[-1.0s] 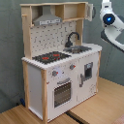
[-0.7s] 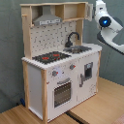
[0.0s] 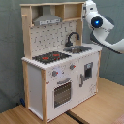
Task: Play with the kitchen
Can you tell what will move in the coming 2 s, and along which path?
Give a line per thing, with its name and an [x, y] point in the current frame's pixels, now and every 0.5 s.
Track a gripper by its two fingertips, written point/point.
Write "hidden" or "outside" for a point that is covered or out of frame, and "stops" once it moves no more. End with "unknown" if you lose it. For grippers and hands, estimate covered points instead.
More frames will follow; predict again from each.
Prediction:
white toy microwave door with gray handle: [85, 12] [81, 12] [78, 12] [76, 12] [75, 11]
robot gripper: [87, 11]/[87, 14] [81, 11]/[81, 13] [77, 10]/[77, 13] [74, 10]/[74, 13] [73, 9]/[73, 12]

